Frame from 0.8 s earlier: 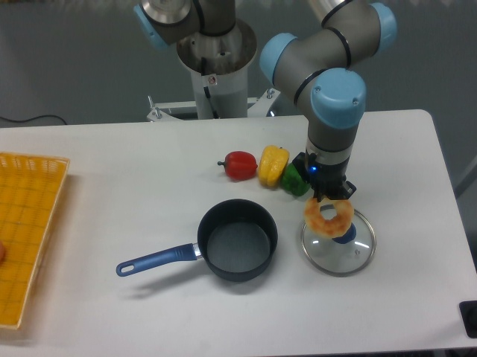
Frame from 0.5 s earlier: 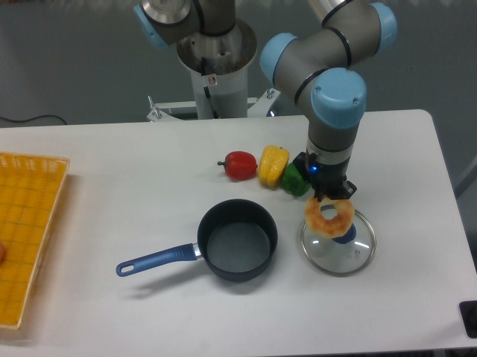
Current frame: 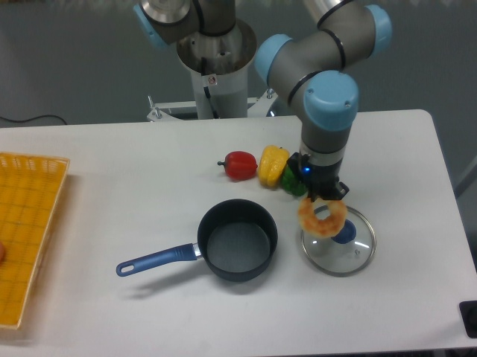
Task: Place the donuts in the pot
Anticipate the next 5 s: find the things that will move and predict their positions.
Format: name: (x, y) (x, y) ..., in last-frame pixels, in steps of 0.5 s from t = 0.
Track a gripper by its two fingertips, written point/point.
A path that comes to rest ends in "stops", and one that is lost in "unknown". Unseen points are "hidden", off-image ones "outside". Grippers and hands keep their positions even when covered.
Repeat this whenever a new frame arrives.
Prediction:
glazed donut: (322, 216) (294, 220) (267, 224) (245, 228) (235, 233) (236, 237) stops
gripper: (316, 196)/(316, 196) (290, 198)/(290, 198) (260, 204)/(260, 204) (236, 206)/(236, 206) (227, 217)/(226, 215) (233, 222)/(220, 211) (237, 223)/(221, 209) (254, 226)/(224, 202) (291, 227)/(257, 206) (326, 222)/(291, 200) (339, 216)/(306, 191)

